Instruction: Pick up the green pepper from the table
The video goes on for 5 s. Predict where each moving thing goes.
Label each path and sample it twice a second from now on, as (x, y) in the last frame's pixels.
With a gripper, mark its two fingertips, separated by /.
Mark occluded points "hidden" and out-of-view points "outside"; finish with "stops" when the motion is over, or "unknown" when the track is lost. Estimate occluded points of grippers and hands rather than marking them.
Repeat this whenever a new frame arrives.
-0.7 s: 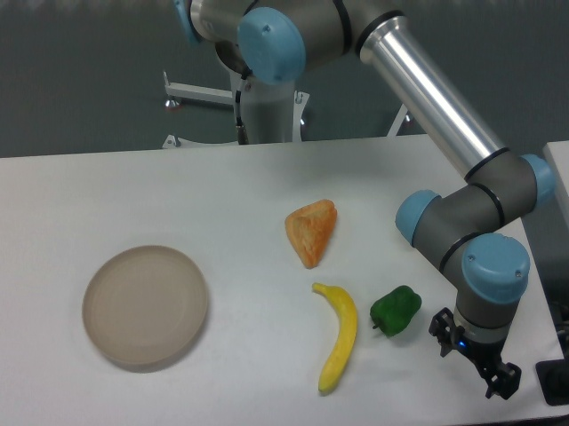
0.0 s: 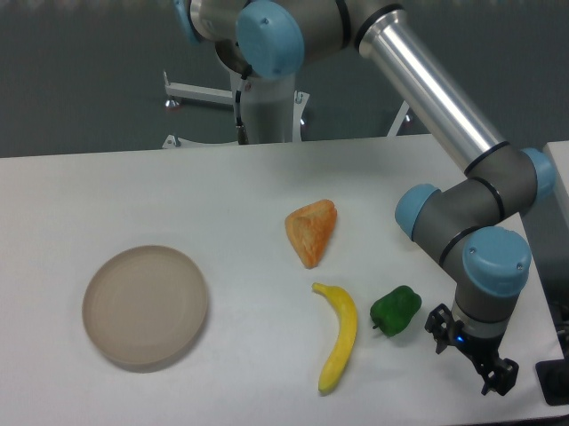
green pepper: (396, 311) (396, 311) (396, 311) (396, 311) (396, 311) (396, 311) (410, 305) (425, 298) (440, 290) (458, 275) (459, 273)
gripper: (438, 352)/(485, 393) (429, 326)/(477, 364) (421, 300)/(469, 335) (408, 296)/(455, 330) (394, 291)/(441, 324) (381, 287)/(427, 318) (398, 283)/(440, 308) (414, 280)/(453, 298) (431, 273)/(467, 287) (449, 257)/(486, 272) (450, 256)/(486, 272)

